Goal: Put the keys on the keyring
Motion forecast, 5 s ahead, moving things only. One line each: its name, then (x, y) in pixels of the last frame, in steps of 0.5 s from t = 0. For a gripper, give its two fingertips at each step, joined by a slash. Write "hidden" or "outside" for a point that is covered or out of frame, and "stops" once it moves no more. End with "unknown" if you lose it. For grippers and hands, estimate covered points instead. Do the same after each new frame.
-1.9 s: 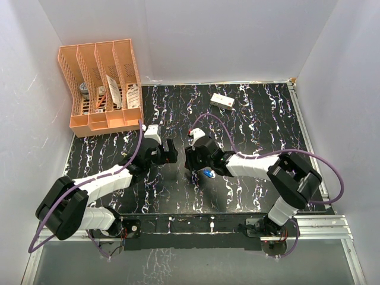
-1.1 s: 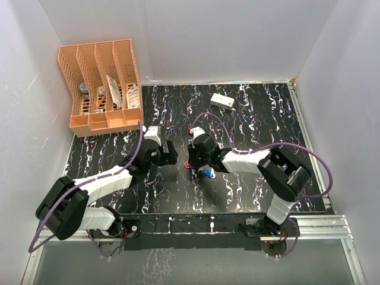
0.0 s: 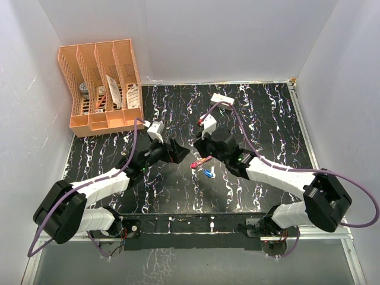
pink strap with keyring: (199, 162) (199, 162) (199, 162) (199, 162) (199, 161) (199, 157) (200, 147) (199, 141) (199, 142) (196, 138) (196, 137)
robot's left gripper: (175, 146)/(189, 150) (169, 147)/(184, 150) (167, 151)/(182, 152) (167, 152)/(182, 154) (165, 154)/(180, 155) (165, 153)/(180, 155) (171, 150)/(185, 154) (179, 145)/(191, 151) (183, 138)/(196, 141) (184, 145)/(197, 148) (177, 145)/(191, 151)
robot's right gripper: (193, 144)/(194, 143) (199, 152)/(210, 149) (205, 155)/(217, 154) (203, 157)/(213, 156) (202, 155)/(208, 155) (206, 156)/(207, 156) (205, 135)/(206, 135) (205, 132)/(206, 132) (202, 135)/(203, 135) (202, 130)/(203, 129) (201, 127)/(202, 127)

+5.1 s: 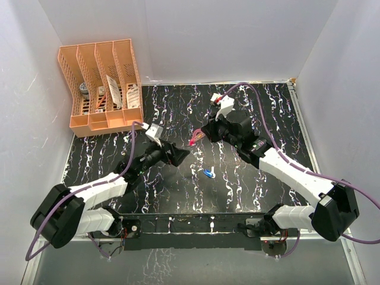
pink strap with keyring: (197, 137) (198, 138) (199, 139) (200, 139) (201, 131) (202, 128) (199, 129) stops
robot's left gripper: (176, 144)/(189, 151) (173, 140)/(188, 151) (174, 142)/(188, 152) (183, 142)/(193, 153) (178, 140)/(190, 152) (171, 134)/(184, 146) (177, 136)/(188, 149) (181, 137)/(190, 151) (184, 133)/(191, 145) (186, 136)/(190, 142) (186, 136)/(189, 141)
robot's right gripper: (202, 128)/(203, 128) (203, 129)/(204, 129) (204, 130)/(205, 129) (204, 131)/(205, 130) (209, 122)/(210, 121) (208, 119)/(209, 119) (205, 120)/(206, 119) stops

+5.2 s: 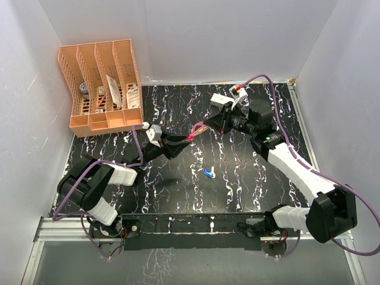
pink strap with keyring: (198, 129) (198, 129) (197, 126) (192, 126) (184, 135) (181, 141) (181, 142) (181, 143) (182, 144) stops
robot's left gripper: (186, 136)/(189, 141) (187, 137)/(188, 139) (188, 139)/(188, 139) (187, 124)/(187, 124) (185, 129)/(186, 129) (184, 133)/(184, 133) (183, 135)/(184, 135) (183, 136)/(184, 136) (184, 137)/(184, 137) (184, 138)/(184, 138) (184, 140)/(184, 140)
robot's right gripper: (204, 121)/(205, 121) (204, 121)/(205, 120) (205, 120)/(206, 120) (205, 118)/(211, 117) (211, 125)/(218, 123) (210, 140)/(217, 139) (207, 152)/(214, 150) (207, 168)/(214, 168) (208, 174)/(216, 174) (207, 171)/(214, 168) (210, 176)/(216, 171)

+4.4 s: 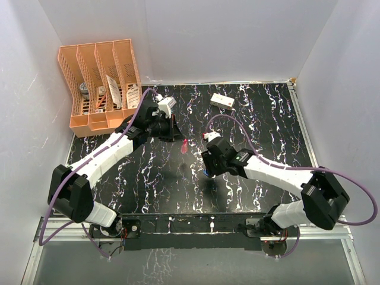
blue-headed key: (209, 173) hidden hidden hidden hidden (207, 176) (199, 166) (192, 156) (186, 150) (182, 147) (181, 145)
robot's right gripper: (207, 172)/(214, 169) (210, 175)/(216, 171) (209, 177)/(215, 173) (209, 176)/(212, 173) (209, 175)/(210, 174) (204, 170)/(204, 169) (200, 163)/(201, 162) (193, 151)/(193, 151) (186, 145)/(187, 145) (182, 143)/(183, 142) (182, 141)/(183, 141)

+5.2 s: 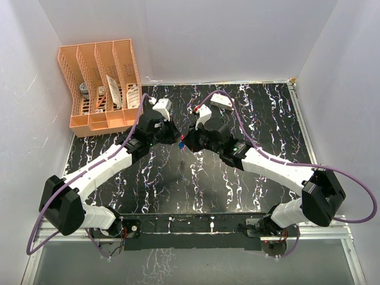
pink strap with keyring: (182, 142) (182, 142) (183, 142) (183, 143) (183, 143) (182, 143) (183, 143) (184, 145) (181, 145) (176, 144) (172, 144)
blue-headed key: (182, 144) (182, 145) (182, 144) (182, 145) hidden (188, 145) (186, 153) (187, 171) hidden hidden hidden
robot's left gripper: (180, 134)/(181, 134) (181, 134)/(181, 134) (181, 135)/(182, 135) (181, 135)/(182, 135) (182, 136)/(183, 136) (183, 136)/(183, 136) (183, 136)/(184, 136) (183, 136)/(184, 136) (174, 133)/(175, 133) (171, 134)/(171, 134) (170, 135)/(170, 135)
robot's right gripper: (182, 140)/(183, 140) (182, 141)/(183, 140) (183, 140)/(184, 140) (183, 140)/(184, 139) (184, 139)/(185, 139) (184, 139)/(185, 139) (185, 137)/(186, 137) (187, 136)/(188, 136) (191, 157)/(195, 155) (184, 179)/(190, 176) (182, 182)/(188, 179)

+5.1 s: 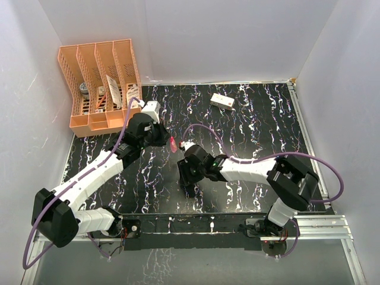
pink strap with keyring: (173, 144) (172, 144) (170, 144) (170, 144) (172, 143) (179, 141) (181, 142) (177, 141) stops
blue-headed key: hidden hidden (182, 172) (182, 173) hidden (188, 157) (185, 161) (186, 168) (191, 163) stops
robot's left gripper: (169, 135)/(170, 135) (168, 135)/(169, 135) (167, 134)/(168, 134) (168, 135)/(168, 135) (169, 134)/(170, 134) (177, 131)/(178, 131) (178, 133)/(179, 133) (174, 131)/(175, 131) stops
robot's right gripper: (180, 182)/(187, 179) (181, 181)/(187, 179) (184, 177)/(188, 175) (187, 175)/(188, 175) (190, 164)/(191, 163) (190, 159)/(191, 158) (187, 157)/(187, 156) (187, 162)/(188, 160) (191, 161)/(194, 160) stops

